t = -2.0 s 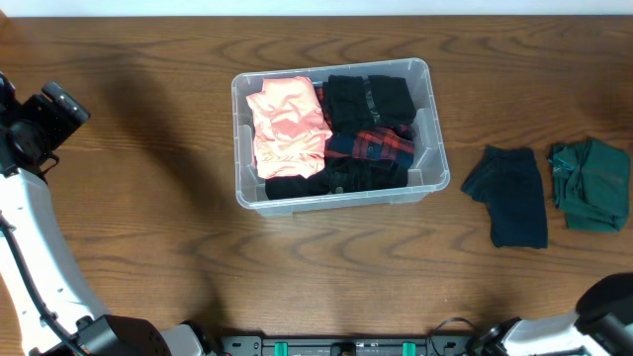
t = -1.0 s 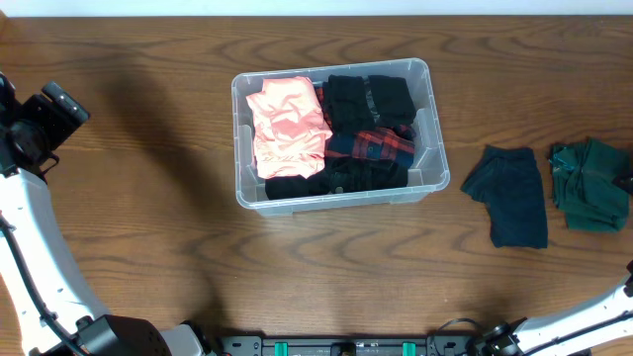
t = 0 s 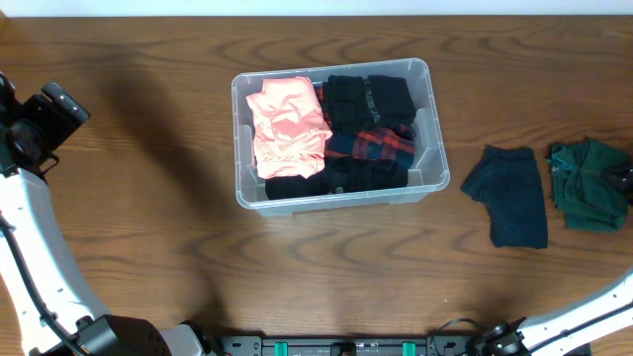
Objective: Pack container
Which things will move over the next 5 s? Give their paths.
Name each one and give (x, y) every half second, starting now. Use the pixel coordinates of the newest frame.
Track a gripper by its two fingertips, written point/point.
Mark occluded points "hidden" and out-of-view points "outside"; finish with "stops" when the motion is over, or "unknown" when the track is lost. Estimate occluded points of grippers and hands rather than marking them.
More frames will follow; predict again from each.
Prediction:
dark green folded garment: (590, 185) (576, 181) (565, 147) (516, 98) (407, 67) (325, 85) (285, 120) (263, 154) (276, 166) (284, 166) (280, 172)
robot's right gripper: (607, 176)/(621, 192) (605, 184)/(605, 185) (600, 139)/(600, 140) (545, 79)/(546, 79) (425, 53)/(426, 53) (336, 68)/(337, 68) (287, 94)/(288, 95) (274, 125)/(275, 126) (290, 132)/(317, 150) (315, 131)/(330, 129) (300, 166)/(300, 166)

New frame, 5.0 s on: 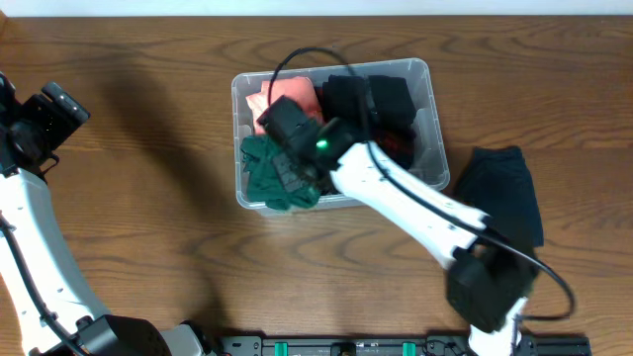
navy folded garment: (504, 195) (504, 195) (504, 195) (504, 195) (504, 195) (504, 195) (504, 195) (504, 195) (504, 192) (507, 164) (495, 108)
robot's right gripper: (300, 166)/(300, 166) (297, 173)/(297, 173) (287, 141)/(323, 128) (468, 125)/(526, 144) (559, 173)/(604, 212) (516, 174)/(552, 197) (510, 179)/(544, 196) (504, 191)/(529, 201) (513, 195)/(515, 196) (530, 163)/(532, 164) (517, 88)/(519, 89)

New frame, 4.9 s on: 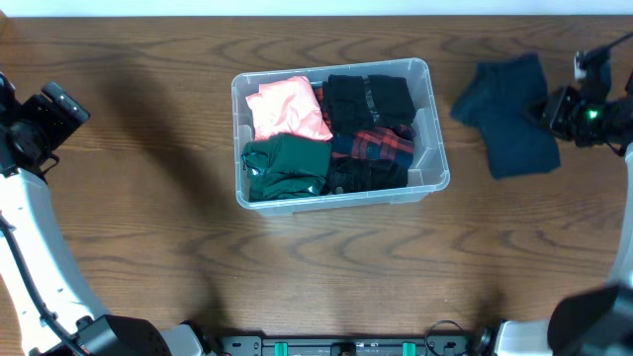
navy folded garment: (511, 115) (428, 82) (377, 111) (376, 132) (376, 136) (375, 139) (372, 134) (373, 131) (373, 131) (374, 133) (376, 141)
robot's right gripper: (525, 105)/(527, 105) (441, 78)/(442, 78) (395, 117)/(397, 118) (388, 129)/(403, 140) (403, 95)/(444, 104) (385, 130)/(385, 130) (381, 136)/(381, 136) (377, 127)/(411, 127) (407, 165)/(407, 165) (418, 169)/(418, 169) (421, 184)/(421, 184)

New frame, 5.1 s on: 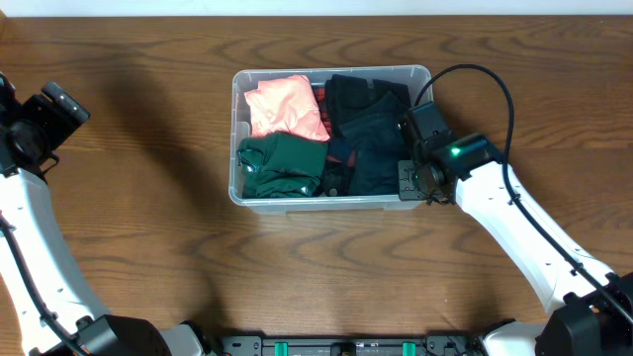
robot's left gripper: (31, 141)/(73, 102) (31, 141)/(73, 102) (31, 141)/(73, 102) (31, 141)/(73, 102) (31, 141)/(73, 102) (31, 141)/(73, 102) (31, 141)/(73, 102) (31, 141)/(73, 102) (32, 142)/(73, 103) (32, 142)/(74, 104) (85, 88)/(142, 66)
robot's right gripper: (420, 183)/(420, 183) (433, 107)/(492, 113) (444, 111)/(504, 118) (479, 92)/(542, 100) (517, 137)/(594, 135) (459, 192)/(517, 179) (451, 204)/(505, 192) stops

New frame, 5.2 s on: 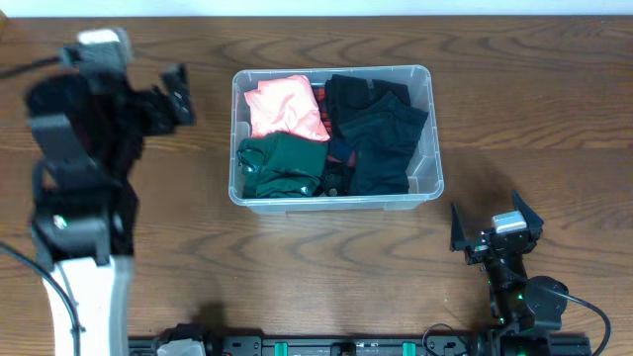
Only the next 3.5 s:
robot's left gripper: (126, 77)/(189, 73) (160, 150)/(218, 154) (179, 188)/(231, 193) (179, 199)/(229, 201) (174, 200)/(225, 200) stops

